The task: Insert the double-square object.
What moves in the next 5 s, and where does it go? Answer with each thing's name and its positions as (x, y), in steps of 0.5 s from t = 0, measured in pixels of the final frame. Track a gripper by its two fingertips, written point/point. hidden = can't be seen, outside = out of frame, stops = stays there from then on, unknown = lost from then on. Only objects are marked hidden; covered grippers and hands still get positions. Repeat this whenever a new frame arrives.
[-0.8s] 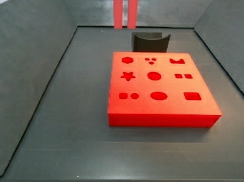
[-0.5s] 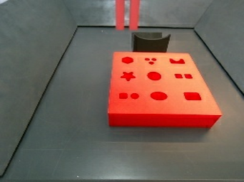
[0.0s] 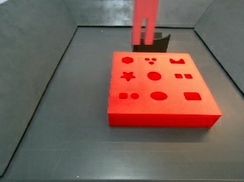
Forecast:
red double-square peg: (146, 14) (161, 16) (173, 25) (185, 33) (187, 45) (189, 49) (191, 50) (198, 53) (196, 55) (193, 58) (191, 62)
robot gripper: outside outside outside (178, 18)/(202, 17) (181, 32)/(203, 32) (183, 36)/(204, 36) (186, 37)/(207, 37) (193, 40)/(214, 40) (191, 44)/(212, 44) (188, 47)/(209, 47) (186, 50)/(206, 50)

